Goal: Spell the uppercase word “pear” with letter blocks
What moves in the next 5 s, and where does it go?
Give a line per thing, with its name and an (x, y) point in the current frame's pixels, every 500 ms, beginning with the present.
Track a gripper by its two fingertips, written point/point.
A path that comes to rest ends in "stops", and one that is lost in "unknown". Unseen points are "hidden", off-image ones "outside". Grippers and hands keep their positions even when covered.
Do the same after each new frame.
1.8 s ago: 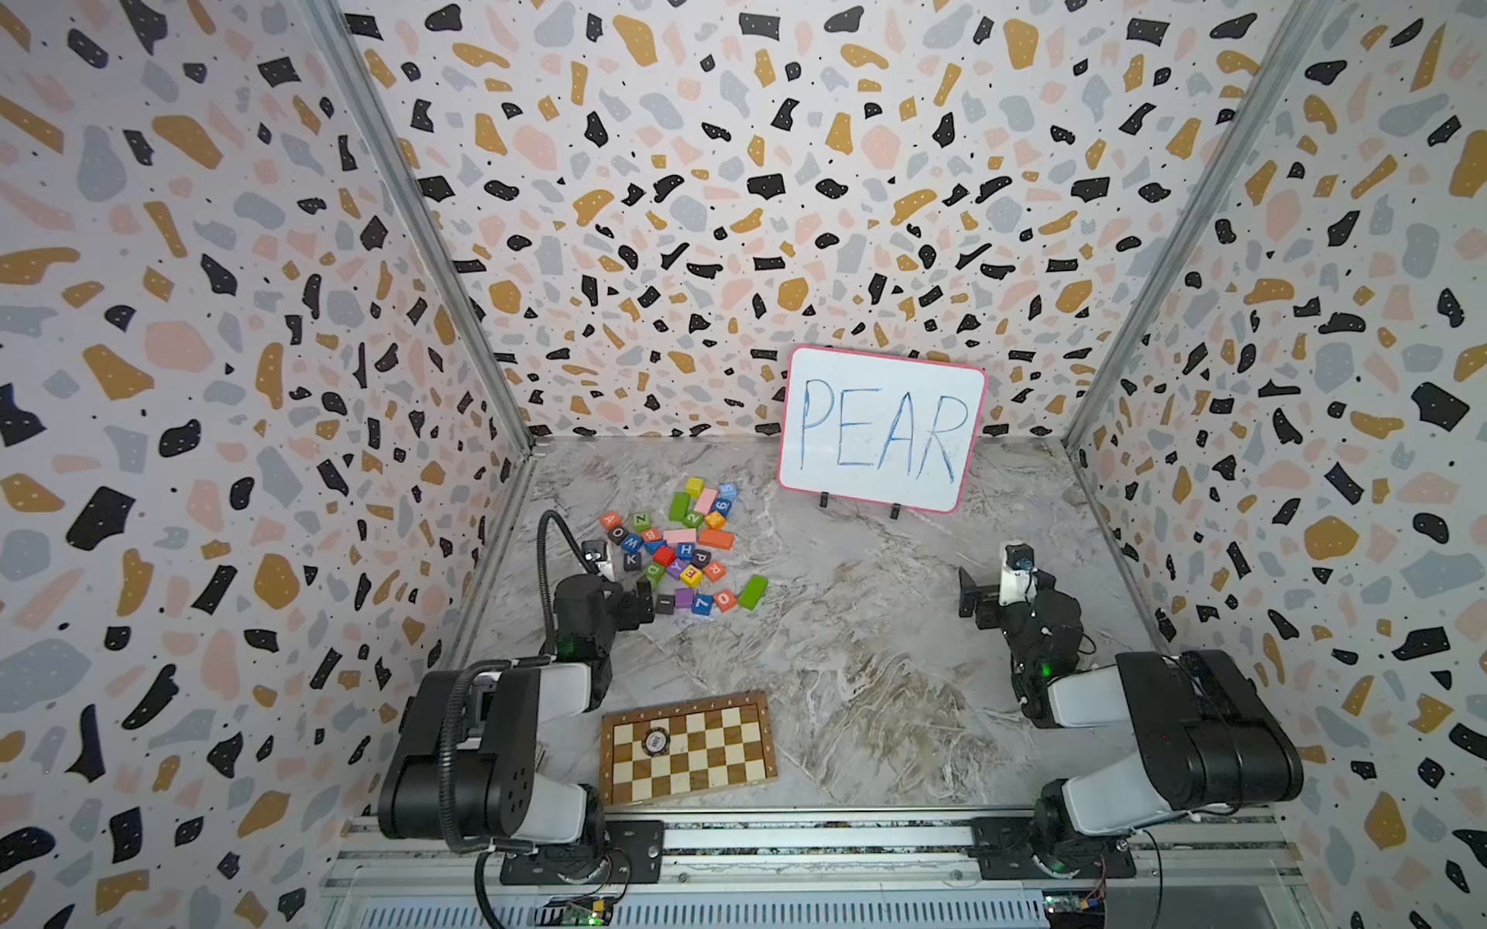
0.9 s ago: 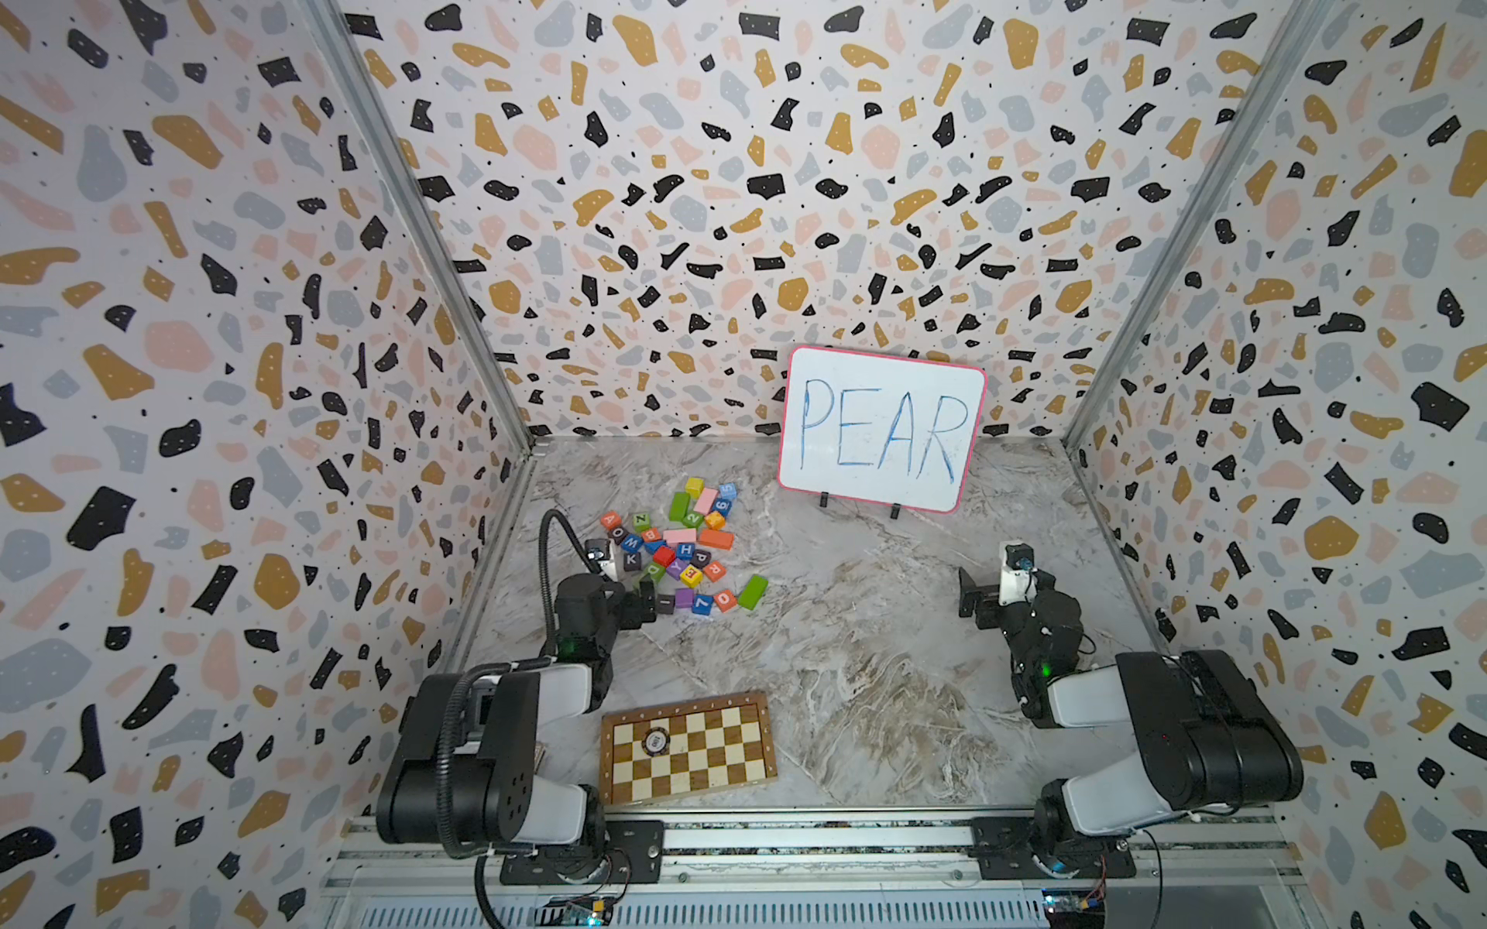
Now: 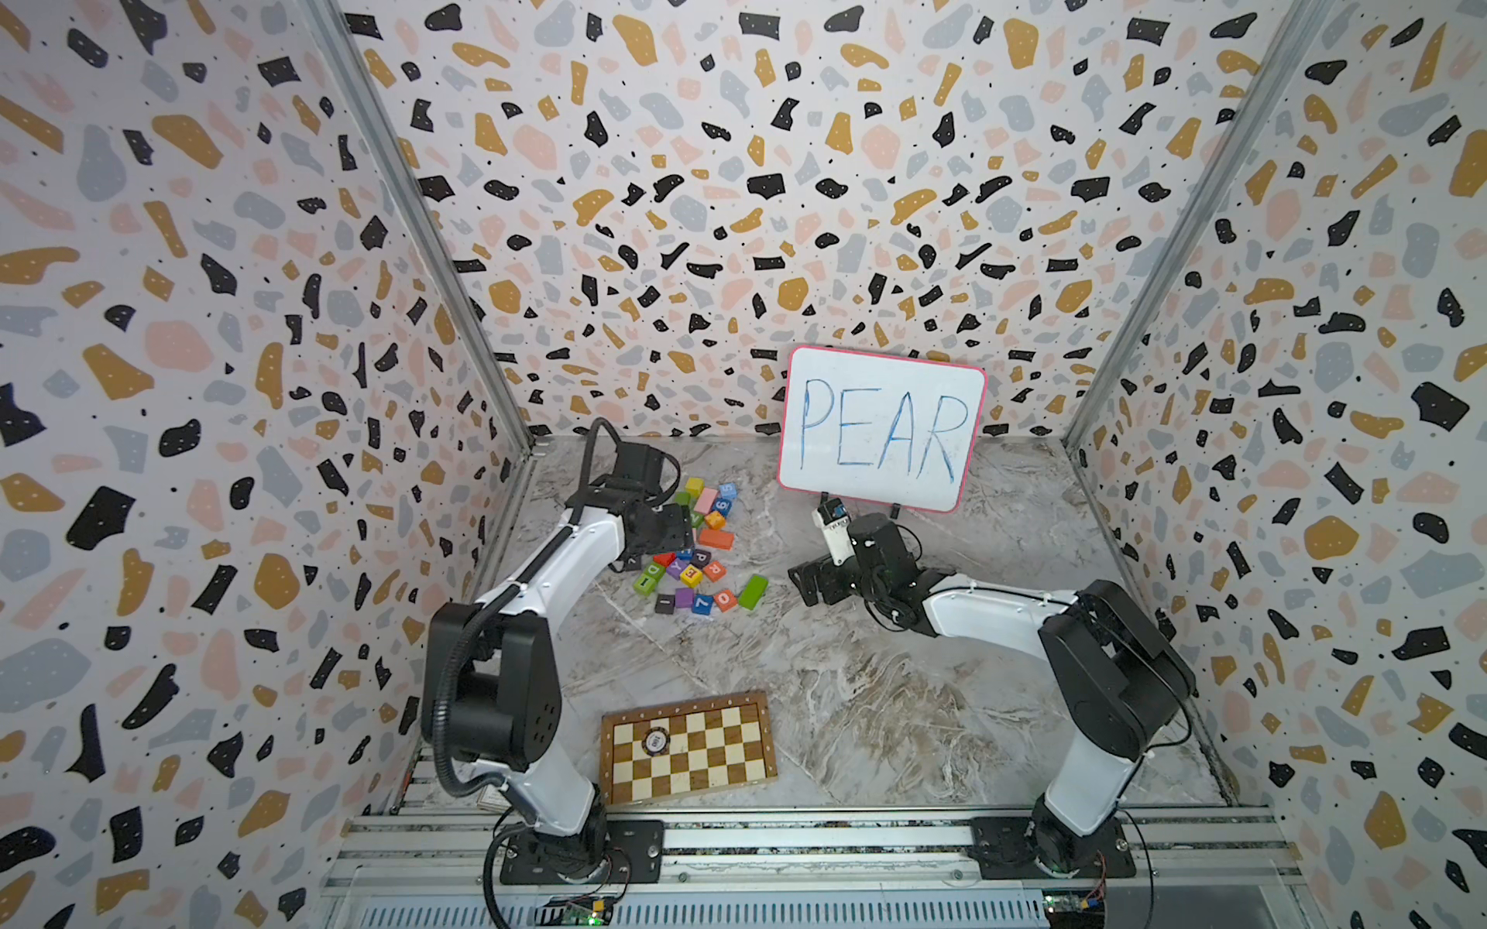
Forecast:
left gripper: (662, 555)/(692, 546) (690, 539)/(718, 533) (687, 548)/(714, 544) (688, 555)/(713, 553) (689, 558)/(711, 556) (691, 558)/(710, 556) (694, 553)/(713, 551) (711, 552)/(730, 550) (777, 571)/(796, 569) (794, 576)/(813, 574) (811, 582)/(830, 579)
right gripper: (806, 604)/(788, 571) (808, 615)/(787, 585) (800, 611)/(781, 580) (795, 609)/(776, 576) (795, 610)/(776, 576) (796, 610)/(777, 575) (800, 608)/(780, 573) (812, 612)/(792, 576) (850, 635)/(832, 596) (859, 637)/(843, 600) (869, 638)/(854, 603)

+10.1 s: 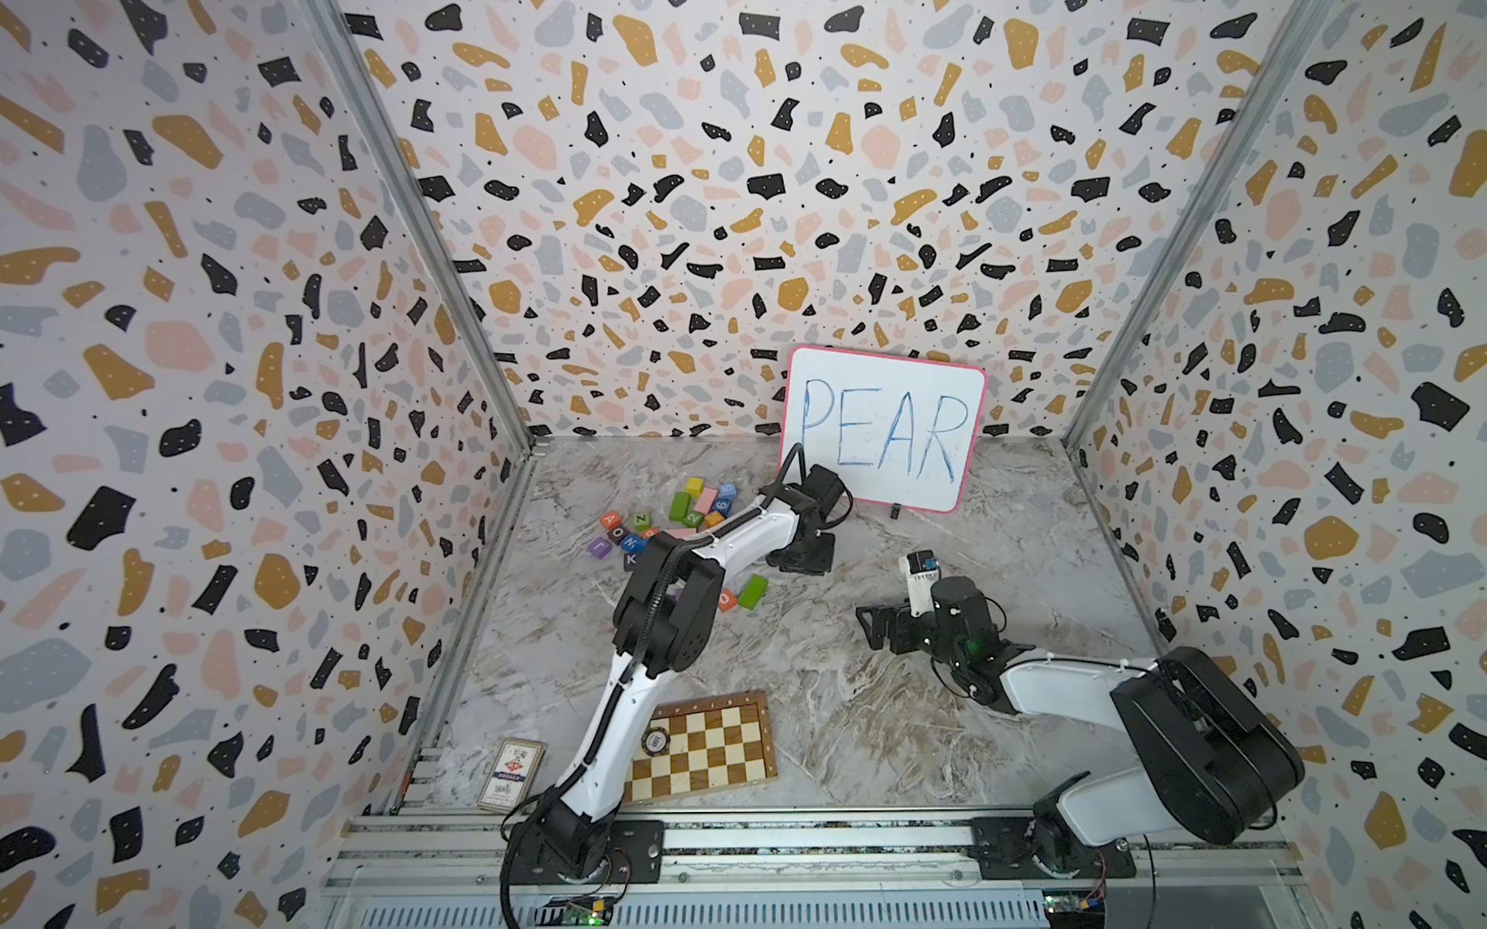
left gripper: (808, 571)/(827, 571) (813, 562)/(832, 562) (813, 562)/(833, 560) (812, 562)/(835, 560) (803, 561)/(834, 559) (763, 559)/(793, 556) (680, 569)/(710, 565) (679, 578)/(705, 576) (689, 575)/(708, 578) (719, 570)/(737, 574) (769, 593)/(787, 596)
right gripper: (874, 648)/(855, 608) (876, 650)/(860, 611) (878, 650)/(861, 611) (878, 650)/(862, 611) (874, 650)/(855, 613) (842, 650)/(822, 612) (793, 648)/(772, 616) (797, 649)/(778, 618) (812, 654)/(791, 619) (842, 652)/(821, 614) (871, 659)/(852, 620)

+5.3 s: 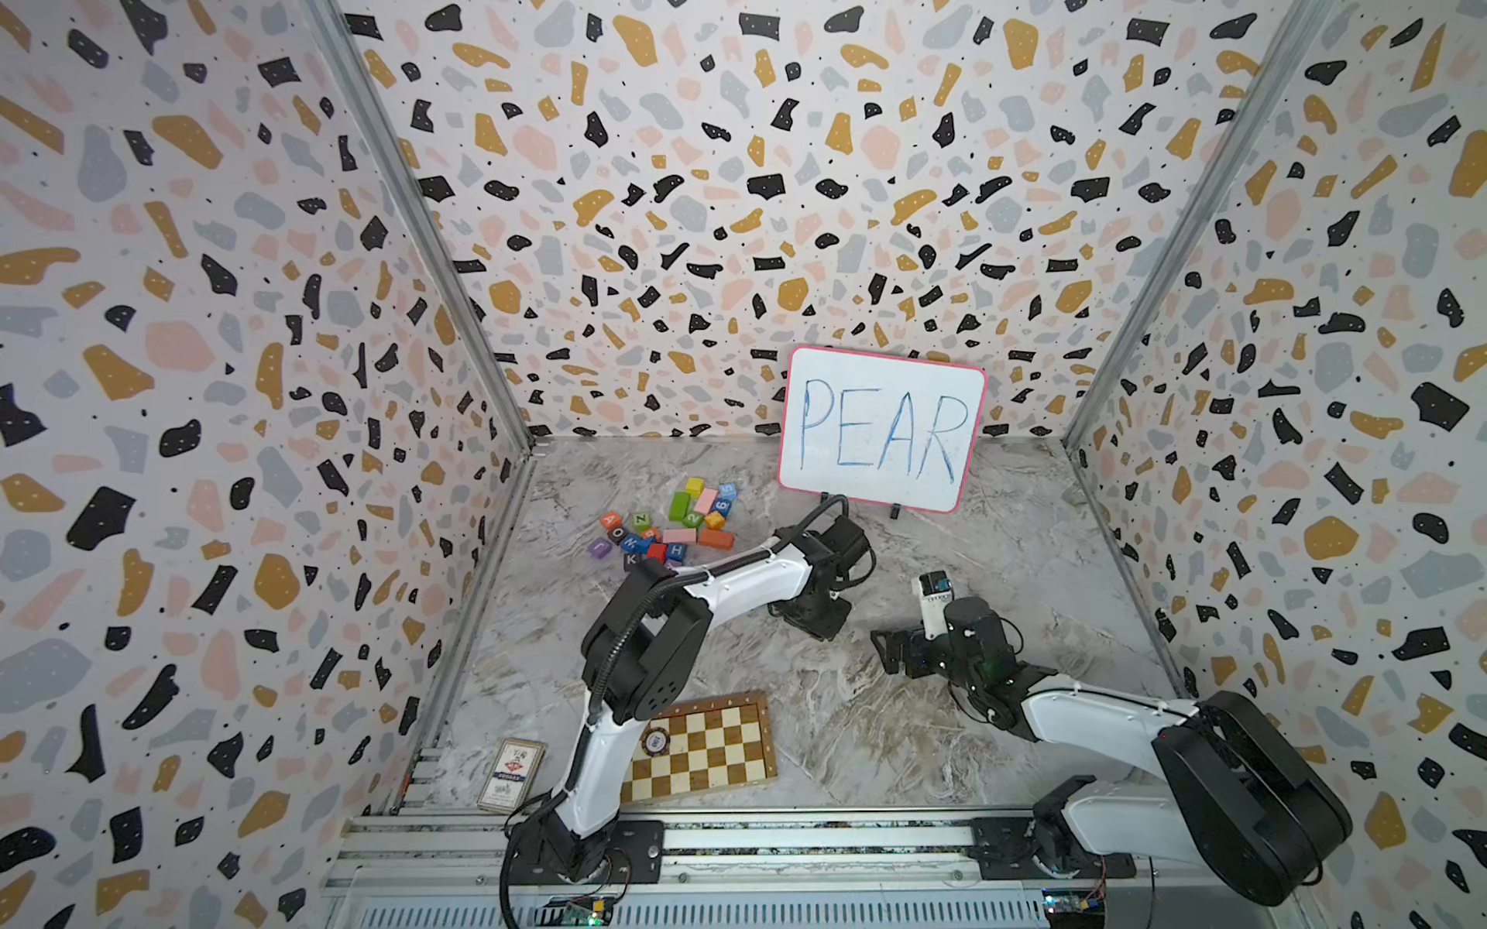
left gripper: (818, 632)/(834, 634) (812, 640)/(831, 631) (805, 648)/(827, 629) (796, 642)/(815, 614) (781, 615)/(790, 581) (763, 614)/(767, 580) (763, 613)/(764, 577) (763, 612)/(763, 575) (761, 606)/(762, 569) (764, 587)/(765, 550) (770, 569)/(767, 532)
right gripper: (888, 671)/(871, 634) (887, 672)/(870, 635) (886, 673)/(870, 636) (875, 671)/(857, 635) (848, 664)/(827, 632) (839, 673)/(816, 646) (827, 654)/(807, 632) (825, 643)/(810, 626) (828, 637)/(815, 620) (845, 610)/(835, 594) (854, 575)/(848, 558)

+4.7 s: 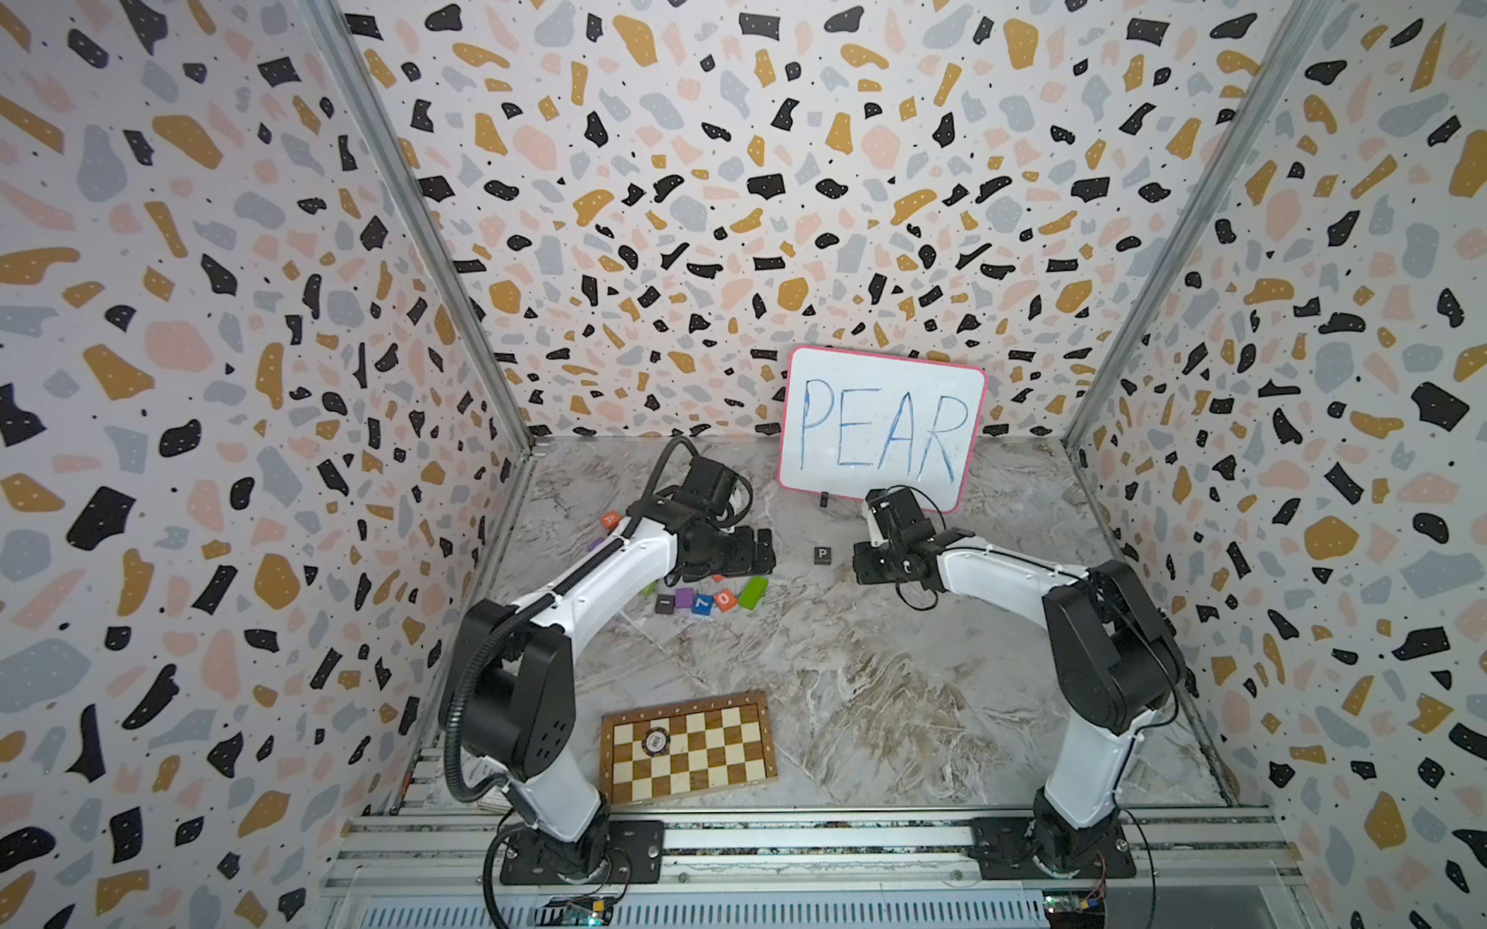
left gripper: (771, 569)/(769, 532) (768, 569)/(766, 532) (767, 569)/(764, 532) (767, 569)/(764, 532) (767, 569)/(762, 532) (767, 569)/(762, 532) (765, 569)/(761, 532) (752, 558)/(744, 522) (734, 550)/(726, 517) (703, 536)/(701, 507) (620, 492)/(639, 476)
right gripper: (862, 581)/(855, 564) (849, 570)/(843, 554) (841, 564)/(836, 548) (841, 564)/(836, 548) (840, 565)/(835, 548) (837, 567)/(832, 546) (832, 565)/(827, 541) (818, 564)/(811, 535) (798, 581)/(784, 551) (777, 583)/(756, 556) (748, 557)/(723, 534)

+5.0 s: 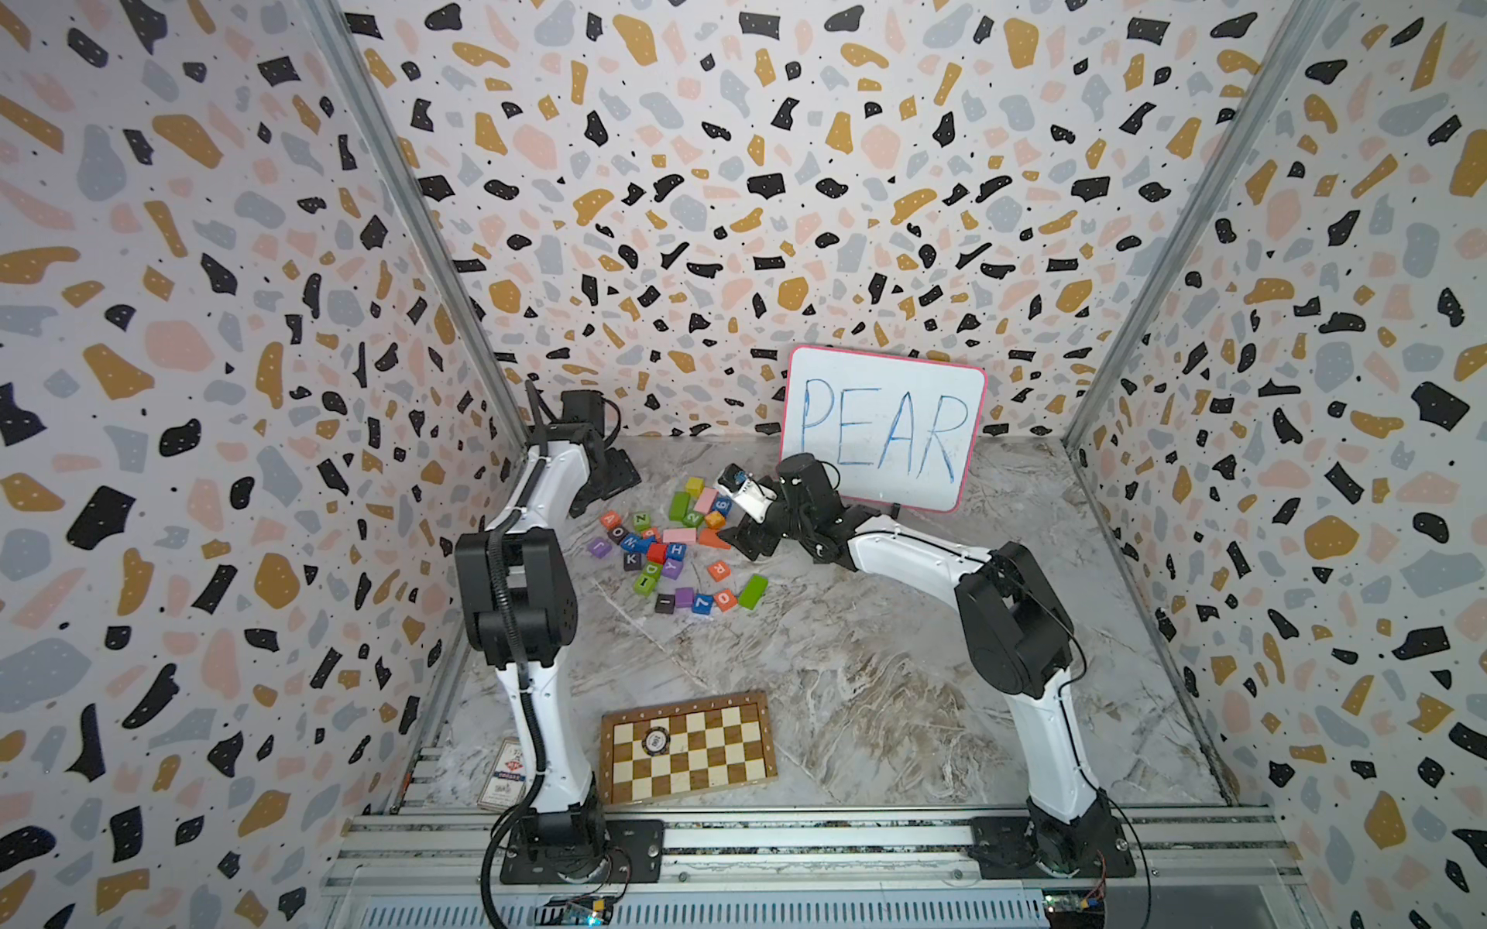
orange letter A block: (611, 520) (611, 520) (611, 520) (611, 520) (611, 520) (613, 524) hidden hidden (781, 625) (785, 632) hidden
left gripper: (620, 492)/(639, 476) (613, 505)/(635, 491) (606, 517)/(631, 503) (603, 524)/(627, 512) (604, 525)/(623, 515) (604, 527)/(623, 517) (643, 536)/(661, 529) (716, 581)/(734, 575) (772, 625)/(791, 619) (781, 632)/(800, 625) (801, 632)/(821, 625)
right gripper: (748, 557)/(723, 534) (734, 555)/(707, 534) (724, 556)/(696, 537) (723, 560)/(695, 541) (723, 560)/(695, 541) (724, 565)/(697, 547) (771, 593)/(747, 567) (825, 636)/(803, 605) (857, 663)/(835, 629) (863, 656)/(840, 621) (876, 652)/(852, 617)

